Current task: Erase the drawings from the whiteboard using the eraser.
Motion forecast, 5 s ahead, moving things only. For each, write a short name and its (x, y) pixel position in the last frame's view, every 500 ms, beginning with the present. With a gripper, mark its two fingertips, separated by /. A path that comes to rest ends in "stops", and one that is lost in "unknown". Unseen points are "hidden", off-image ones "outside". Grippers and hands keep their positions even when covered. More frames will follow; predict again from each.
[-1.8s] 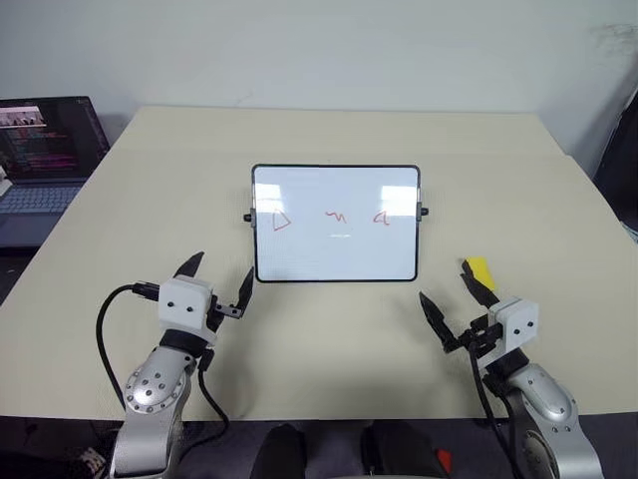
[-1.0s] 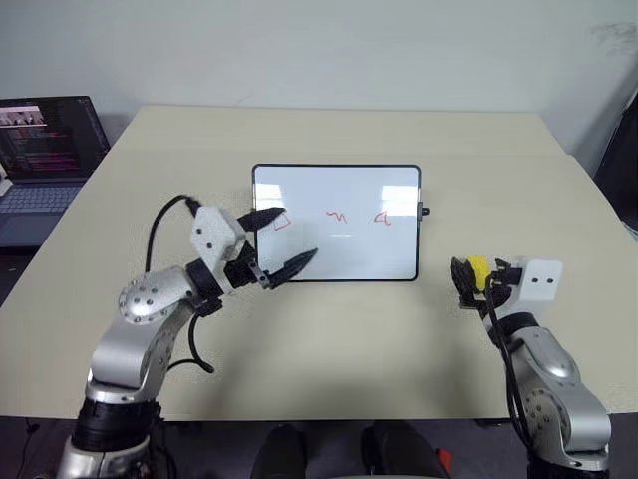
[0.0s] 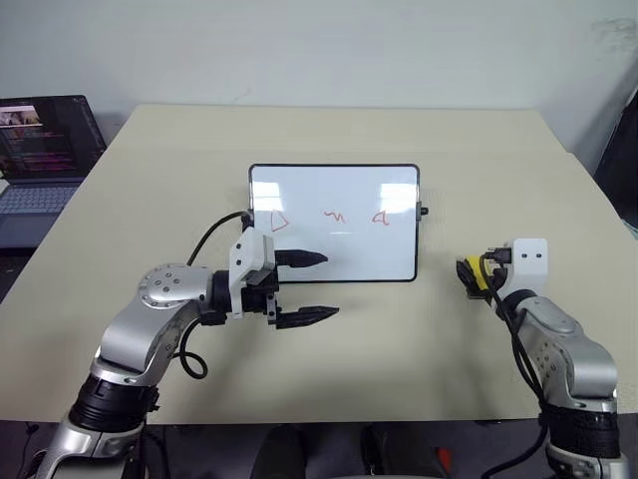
yellow and black eraser: (477, 275) (442, 267) (406, 259) (358, 245) (287, 214) hidden hidden hidden hidden hidden hidden
left gripper: (328, 258)/(339, 309) (298, 256)/(316, 302) (268, 254)/(293, 294) (240, 252)/(271, 287) (224, 247)/(255, 281) (223, 245)/(254, 279) (228, 245)/(258, 280) (232, 245)/(261, 280) (236, 246)/(264, 282) (241, 246)/(267, 284) (246, 246)/(271, 285)
right gripper: (458, 261)/(487, 260) (420, 259)/(445, 252) (382, 256)/(403, 243) (335, 247)/(353, 230) (276, 222)/(289, 203) (266, 223)/(273, 204) (273, 233)/(277, 212) (278, 236)/(280, 215) (282, 235)/(284, 214) (286, 233)/(288, 212) (292, 224)/(294, 203)

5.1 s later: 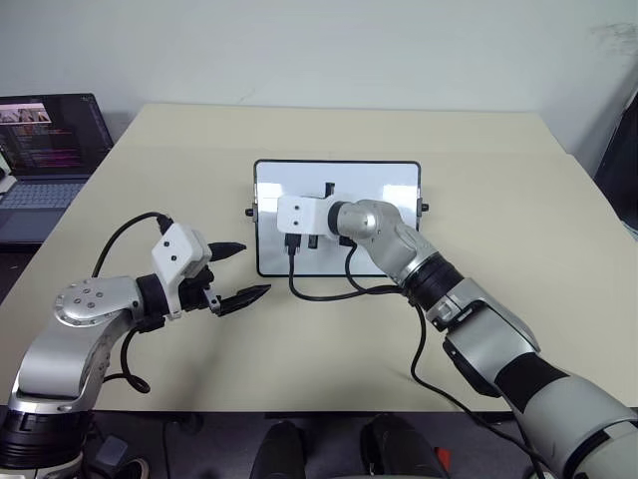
yellow and black eraser: hidden hidden (362, 264) (365, 258) (358, 239) (352, 219) (345, 222) (337, 217) (330, 212) (331, 204) (337, 203)
left gripper: (247, 246)/(271, 285) (251, 245)/(275, 283) (261, 240)/(284, 278) (269, 232)/(290, 272) (270, 231)/(292, 270) (272, 230)/(294, 268) (272, 230)/(295, 268) (272, 231)/(294, 269) stops
right gripper: (293, 224)/(295, 203) (294, 239)/(296, 219) (328, 260)/(340, 241) (347, 263)/(362, 245) (342, 243)/(358, 226) (338, 223)/(354, 207) (332, 226)/(348, 211) (325, 221)/(340, 206) (318, 216)/(333, 201) (319, 209)/(334, 193) (326, 209)/(340, 192)

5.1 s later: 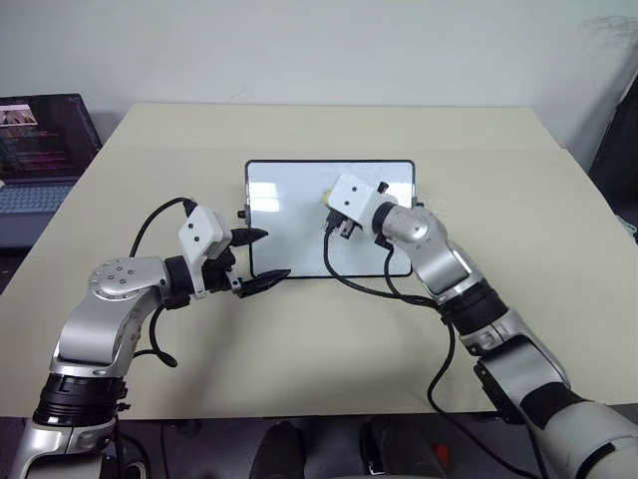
yellow and black eraser: (338, 204) (336, 212) (367, 235) (373, 225) (380, 215) (392, 199) (386, 207) (397, 208) (380, 219) (379, 237) (458, 269)
left gripper: (268, 234)/(291, 270) (269, 233)/(291, 270) (288, 228)/(307, 267) (293, 229)/(311, 269) (299, 230)/(315, 270) (300, 230)/(316, 270) (300, 230)/(316, 270) (303, 232)/(318, 274) (306, 241)/(320, 281) (319, 242)/(331, 284) (341, 241)/(348, 286)
right gripper: (327, 210)/(341, 193) (325, 218)/(339, 201) (348, 237)/(366, 220) (357, 227)/(375, 211) (366, 217)/(383, 203) (379, 201)/(397, 188) (373, 209)/(391, 196) (384, 211)/(402, 197) (368, 223)/(385, 208) (366, 241)/(384, 227) (444, 267)/(466, 258)

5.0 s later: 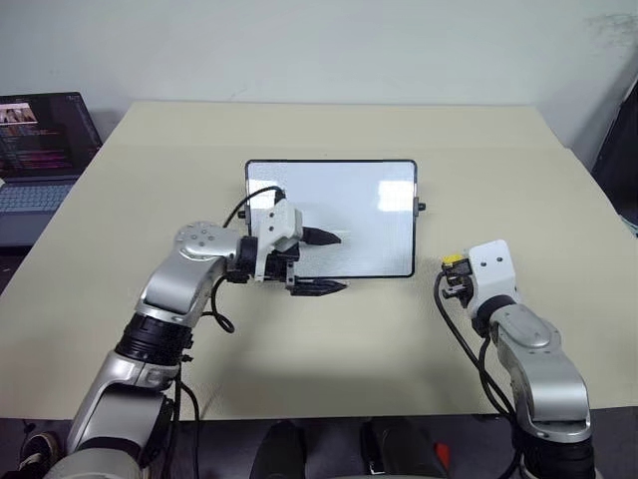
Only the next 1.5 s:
left gripper: (341, 241)/(348, 286) (368, 243)/(370, 290) (352, 237)/(361, 281) (295, 219)/(325, 251)
right gripper: (444, 267)/(466, 258) (454, 267)/(477, 262) (443, 256)/(481, 253) (431, 255)/(476, 244)

